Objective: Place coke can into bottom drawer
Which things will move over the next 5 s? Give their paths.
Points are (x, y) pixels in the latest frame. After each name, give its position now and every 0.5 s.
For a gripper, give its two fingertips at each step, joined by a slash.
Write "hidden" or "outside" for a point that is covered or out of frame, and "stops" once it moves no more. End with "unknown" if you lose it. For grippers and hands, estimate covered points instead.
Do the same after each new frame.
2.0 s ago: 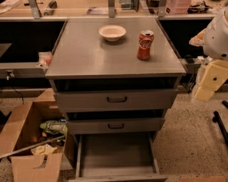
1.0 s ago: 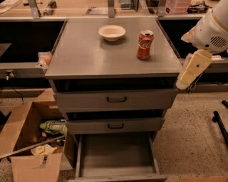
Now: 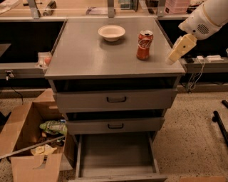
red coke can: (145, 45) (145, 45) (145, 45) (145, 45) (145, 45) (145, 43) (145, 36) (145, 34) (148, 32) (155, 24) (160, 18)
robot gripper with yellow fingers: (169, 63)/(169, 55) (160, 54)/(161, 46) (151, 49)/(151, 42) (142, 51)/(142, 42) (141, 51)/(141, 43) (141, 48)/(142, 41) (141, 41)/(142, 34) (141, 39)/(142, 32) (144, 37)/(145, 30) (150, 29)/(150, 22) (154, 24)/(155, 17)

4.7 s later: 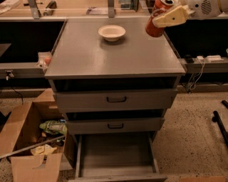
red coke can: (160, 17) (160, 18) (156, 23) (144, 56) (137, 79) (131, 96) (119, 118) (109, 136) (108, 141) (106, 147) (107, 151)
robot gripper with yellow fingers: (154, 22)/(154, 16) (154, 25)/(155, 17) (149, 31)/(150, 23) (139, 64)/(140, 54) (133, 87)/(133, 76) (127, 103)/(127, 93) (114, 124)/(114, 115) (104, 142)/(104, 134) (103, 147)/(103, 139) (101, 151)/(101, 144) (102, 156)/(102, 149)

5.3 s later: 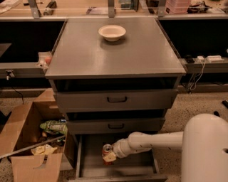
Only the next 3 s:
red coke can: (108, 155) (106, 155) (104, 156) (102, 158) stops
robot gripper with yellow fingers: (104, 159)/(104, 152) (102, 159)/(102, 153) (101, 161)/(100, 154) (98, 163)/(98, 157) (97, 164)/(97, 156) (96, 164)/(97, 154) (96, 164)/(97, 154)

